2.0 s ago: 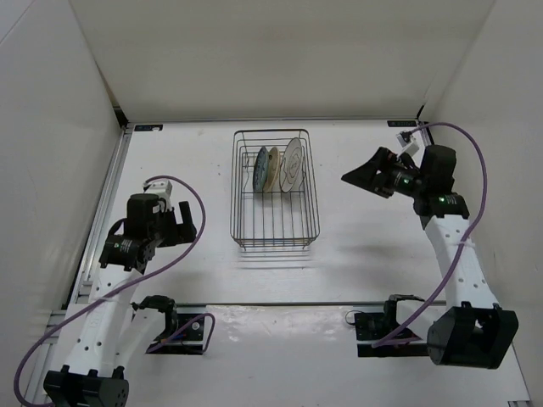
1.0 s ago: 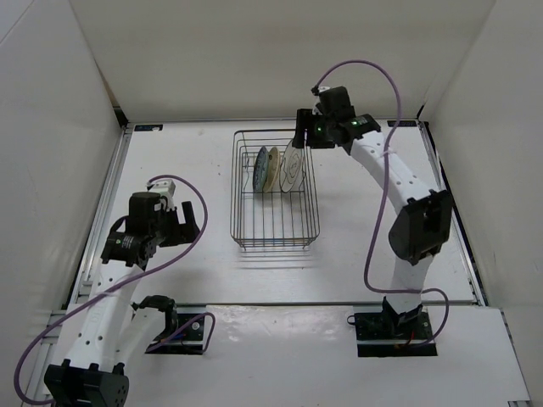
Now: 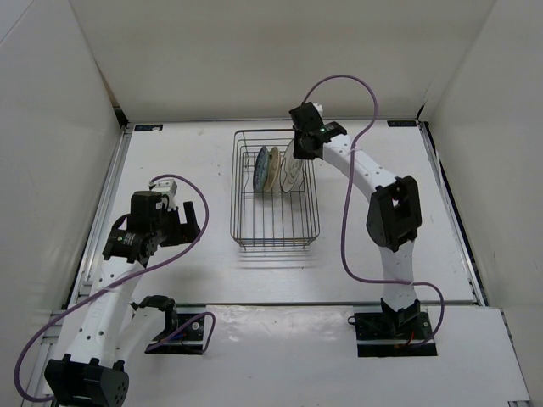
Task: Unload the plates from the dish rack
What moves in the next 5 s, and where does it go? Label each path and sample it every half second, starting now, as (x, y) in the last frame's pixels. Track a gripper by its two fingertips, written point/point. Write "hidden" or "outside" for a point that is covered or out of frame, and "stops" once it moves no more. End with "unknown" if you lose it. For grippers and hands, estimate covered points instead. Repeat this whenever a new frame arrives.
white plate with dark rim: (293, 165) (299, 149) (357, 173) (373, 207) (373, 215) (367, 221) (356, 223) (353, 229) stops
robot's right gripper: (301, 156)/(302, 156) (310, 137)/(311, 137) (378, 152)/(379, 152) (389, 215)/(390, 215) (388, 219)/(389, 219) (382, 228)/(382, 229) (370, 231)/(371, 231) (368, 237)/(373, 245) (370, 241)/(379, 252) (377, 218)/(390, 229) (322, 164)/(334, 166)

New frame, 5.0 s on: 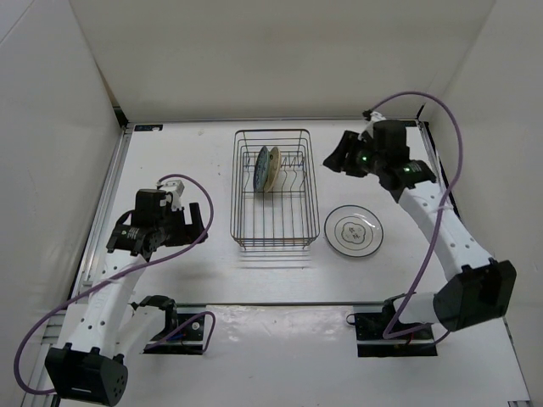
blue patterned plate: (261, 169) (261, 169) (261, 169) (261, 169) (261, 169) (260, 166) (250, 137) (177, 175) (180, 203) (184, 211) (184, 211)
robot's left gripper: (180, 237)/(206, 234) (198, 234)/(220, 227) (242, 162)/(262, 166) (256, 164)/(273, 169) (264, 166)/(268, 168) (265, 167)/(266, 167) (253, 139)/(254, 140) (189, 185)/(190, 185) (193, 205)/(200, 207) (185, 202)/(211, 207) (218, 161)/(245, 168)
robot's right gripper: (325, 162)/(337, 165) (348, 213)/(372, 213) (360, 249)/(382, 252) (362, 247)/(384, 251) (361, 250)/(382, 253) stops

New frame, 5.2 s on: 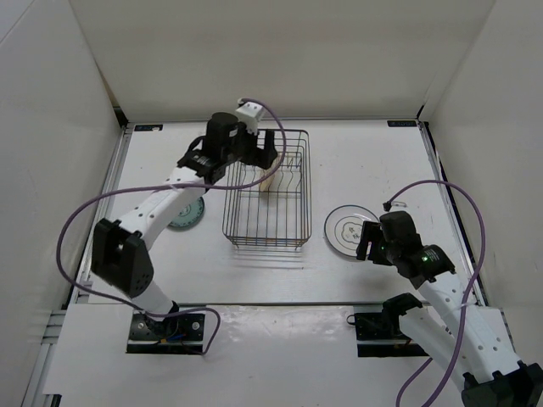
beige plate: (268, 169) (268, 169) (268, 169) (270, 167) (271, 154) (243, 147) (176, 184) (173, 197) (179, 203) (182, 209) (182, 209)
robot's left gripper: (252, 144)/(276, 154) (269, 164)/(287, 172) (275, 168)/(283, 172) (277, 169)/(279, 169) (280, 156)/(281, 156) (251, 143)/(252, 143) (187, 203)/(188, 203) (188, 203)/(188, 204) (186, 203)/(201, 209) (179, 189)/(208, 196) (178, 245)/(206, 249)
robot's right gripper: (358, 250)/(381, 254) (358, 250)/(381, 254) (357, 250)/(380, 254) (357, 250)/(380, 254) (356, 250)/(380, 254) (356, 251)/(379, 254) (353, 252)/(377, 256) (353, 251)/(377, 254) (353, 252)/(377, 255) (353, 252)/(377, 255) (347, 236)/(373, 238)

